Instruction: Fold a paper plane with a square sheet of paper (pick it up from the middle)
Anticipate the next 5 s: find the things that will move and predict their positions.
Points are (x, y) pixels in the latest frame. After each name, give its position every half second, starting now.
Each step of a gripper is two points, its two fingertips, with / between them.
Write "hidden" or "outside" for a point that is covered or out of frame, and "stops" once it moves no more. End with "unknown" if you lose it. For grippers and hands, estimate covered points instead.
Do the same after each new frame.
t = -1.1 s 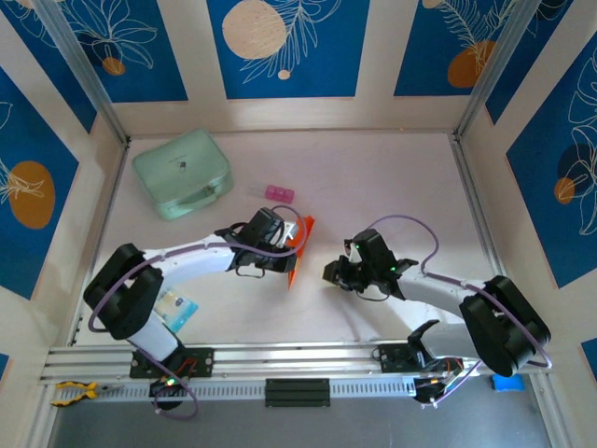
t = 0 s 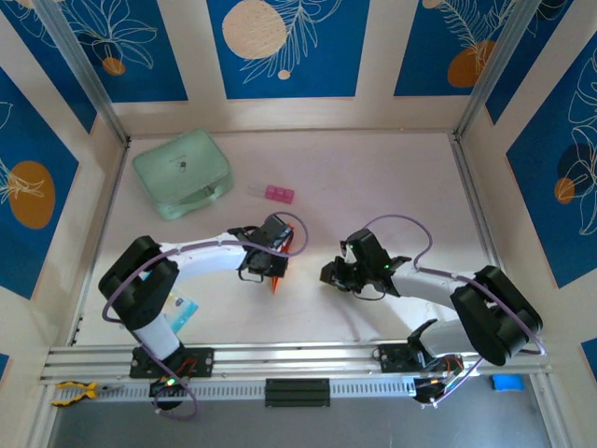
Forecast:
orange paper plane: (282, 253) (284, 254) (285, 255) (287, 255) (290, 255) (294, 256) (293, 255) (292, 254) stops
robot's left gripper: (277, 269)/(278, 270) (276, 270)/(281, 271) (278, 267)/(284, 269) (279, 268)/(285, 270) (279, 270)/(286, 272) (281, 269)/(290, 272) (282, 268)/(292, 271) (282, 258)/(295, 261) (279, 255)/(293, 258) (250, 246)/(266, 246) (249, 254)/(264, 252)
robot's right gripper: (322, 278)/(326, 280) (320, 278)/(324, 280) (320, 279)/(324, 281) (320, 279)/(324, 281) (320, 279)/(324, 281) (325, 273)/(329, 276) (328, 275)/(333, 278) (328, 275)/(333, 277) (329, 276)/(334, 279) (319, 268)/(326, 272) (300, 252)/(309, 256)

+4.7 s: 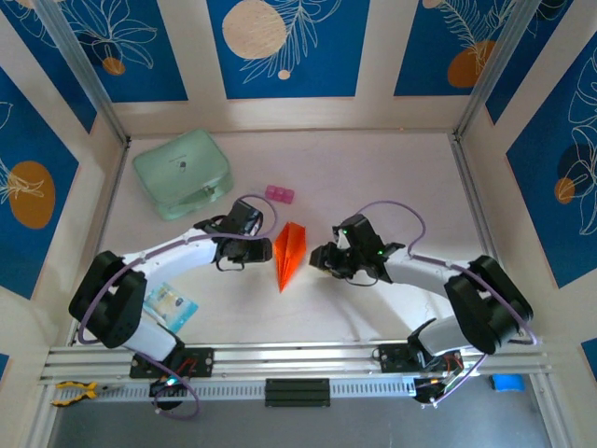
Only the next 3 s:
robot's left gripper: (250, 254)/(266, 253) (247, 255)/(262, 252) (244, 256)/(260, 254) (242, 256)/(259, 254) (192, 235)/(225, 230) (157, 230)/(190, 224) (170, 220)/(202, 219)
robot's right gripper: (311, 262)/(320, 267) (297, 253)/(303, 256) (305, 252)/(307, 252) (306, 251)/(313, 254) (350, 220)/(382, 221) (381, 214)/(412, 215) (376, 209)/(406, 208)

